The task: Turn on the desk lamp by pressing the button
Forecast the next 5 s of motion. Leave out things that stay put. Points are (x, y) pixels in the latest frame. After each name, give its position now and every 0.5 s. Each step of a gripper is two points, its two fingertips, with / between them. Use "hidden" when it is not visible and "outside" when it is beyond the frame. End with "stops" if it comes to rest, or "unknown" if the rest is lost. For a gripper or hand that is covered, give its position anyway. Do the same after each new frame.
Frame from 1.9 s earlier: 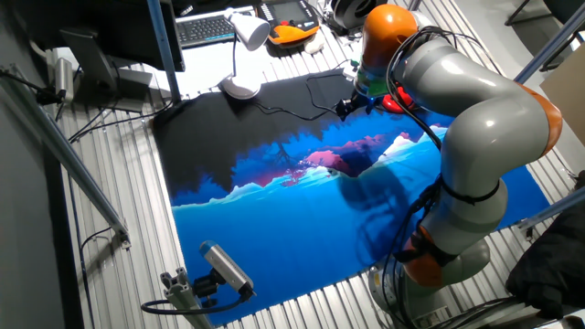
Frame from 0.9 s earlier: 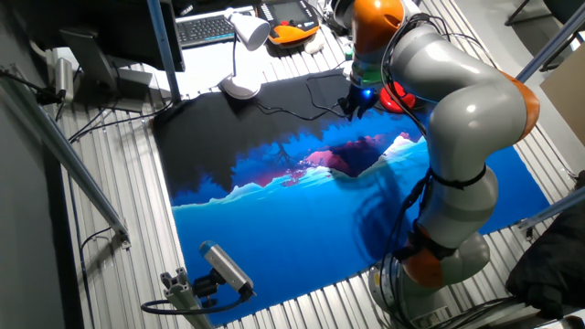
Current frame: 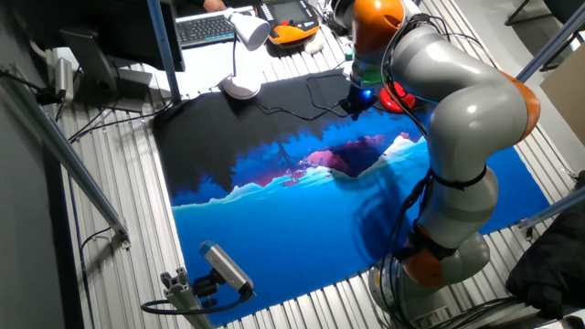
black two-finger robot gripper: (354, 120)/(356, 119) (354, 120)/(356, 119) (354, 120)/(356, 119) (354, 120)/(356, 119) (354, 120)/(356, 119) (354, 119)/(357, 118) (357, 114)/(359, 113) (362, 104)/(365, 103) (366, 102)/(368, 101) stops

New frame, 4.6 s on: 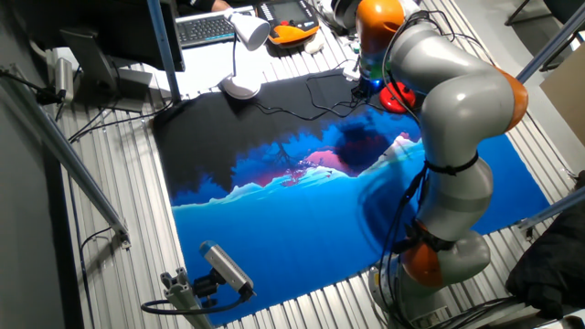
black two-finger robot gripper: (367, 101)/(369, 101) (370, 99)/(373, 99) (373, 98)/(376, 97) (376, 96)/(379, 95) (380, 95)/(383, 94) (384, 94)/(387, 93) (388, 94)/(391, 93) (391, 96)/(393, 95) (391, 99)/(394, 98) stops

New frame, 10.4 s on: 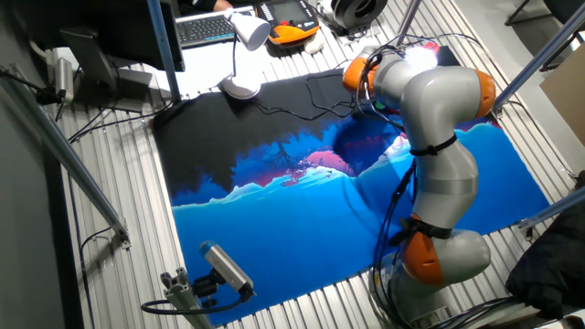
black two-finger robot gripper: (394, 106)/(397, 105) (394, 101)/(397, 101) (394, 100)/(396, 99) (391, 100)/(394, 99) (385, 103)/(388, 102) (381, 106)/(384, 105) (379, 108)/(381, 107) (377, 110)/(380, 109) (375, 111)/(378, 110) (372, 113)/(375, 112) (366, 116)/(369, 115)

